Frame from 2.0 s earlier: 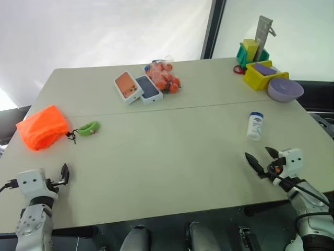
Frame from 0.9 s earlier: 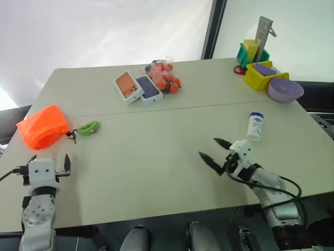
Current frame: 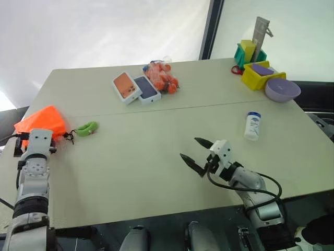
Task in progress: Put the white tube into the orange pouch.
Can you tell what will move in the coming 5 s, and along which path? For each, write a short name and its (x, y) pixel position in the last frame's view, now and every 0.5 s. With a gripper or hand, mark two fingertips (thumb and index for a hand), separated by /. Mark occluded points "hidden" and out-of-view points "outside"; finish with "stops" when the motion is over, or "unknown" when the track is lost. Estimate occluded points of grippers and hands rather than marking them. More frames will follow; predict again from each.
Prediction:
orange drawstring pouch: (41, 128) (46, 127) (75, 129) (111, 136) (117, 143) (123, 149) (123, 148) (123, 148) (119, 147) stops
white tube with blue cap: (253, 126) (254, 127) (254, 127) (254, 126) (253, 126) (253, 125) (231, 124) (209, 123) (157, 161) (144, 165) (143, 161)
green fuzzy ring: (87, 129) (88, 128) (89, 128) hidden hidden (130, 130) stops
left gripper: (24, 136)/(51, 136) (45, 135)/(49, 136) (87, 129)/(91, 130) (128, 131)/(131, 132) (125, 148)/(128, 149) (125, 161)/(128, 162) (124, 158)/(127, 159) (123, 156)/(125, 157) (120, 153)/(123, 154) (123, 153)/(126, 154) (130, 153)/(132, 155)
right gripper: (180, 153)/(194, 138) (186, 150)/(202, 136) (201, 139)/(219, 127) (217, 132)/(237, 124) (231, 130)/(251, 126) (242, 130)/(261, 128) (226, 131)/(242, 128) (211, 133)/(222, 128) (166, 172)/(172, 158) (155, 175)/(160, 160) (151, 170)/(157, 156)

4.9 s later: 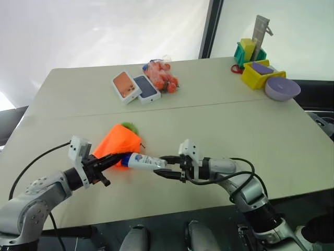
orange drawstring pouch: (118, 147) (121, 149) (121, 152) (121, 157) (109, 161) (107, 164) (105, 165) (106, 163) (109, 162) (110, 163) (110, 165)
white tube with blue cap: (144, 162) (137, 157) (128, 153) (121, 156) (110, 162) (107, 167) (106, 168) (110, 165) (113, 166) stops
green fuzzy ring: (129, 130) (131, 131) (132, 133) (133, 133) (133, 140) (133, 143) (131, 142) (146, 138) (163, 133) (166, 132) (166, 133)
long grey metal tool: (259, 38) (259, 38) (259, 38) (259, 38) (258, 38) (257, 38) (252, 37) stops
left gripper: (128, 152)/(130, 153) (134, 159)/(136, 160) (140, 164)/(142, 166) (137, 169)/(139, 171) (101, 172)/(103, 174) (99, 180)/(107, 190) (94, 170)/(105, 179) (91, 155)/(103, 162) (112, 135)/(125, 145) (129, 133)/(140, 144) (142, 135)/(151, 148)
right gripper: (153, 171)/(159, 157) (145, 166)/(150, 153) (136, 160)/(141, 147) (133, 164)/(141, 143) (145, 155)/(156, 137) (133, 143)/(147, 131) (132, 143)/(139, 136) (149, 139)/(151, 136) (166, 134)/(168, 132) (170, 134)/(172, 131) (170, 134)/(173, 132)

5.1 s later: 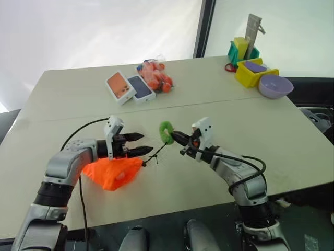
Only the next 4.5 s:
green fuzzy ring: (166, 133) (166, 130) (166, 130) (166, 130) (165, 131) (165, 131) (165, 131) (171, 127) (189, 124) (180, 132)
long grey metal tool: (252, 37) (252, 37) (252, 37) (252, 37) (252, 37) (252, 37) (252, 37) (282, 4) hidden hidden
left gripper: (145, 136)/(153, 149) (149, 142)/(154, 155) (147, 153)/(150, 170) (144, 156)/(148, 172) (144, 158)/(149, 172) (145, 159)/(149, 169) (146, 162)/(148, 165) (142, 165)/(143, 169) (132, 176)/(133, 182) (115, 132)/(128, 145)
right gripper: (171, 134)/(173, 132) (170, 131)/(172, 129) (170, 131)/(172, 129) (169, 132)/(171, 129) (168, 132)/(171, 129) (168, 132)/(170, 129) (168, 132)/(170, 129) (174, 128)/(176, 125) (194, 122)/(196, 120) (195, 131)/(212, 123)
human hand: outside (327, 131)/(330, 136) (311, 120)/(314, 125) (307, 117)/(309, 121) outside outside (290, 73)/(285, 68) outside outside outside

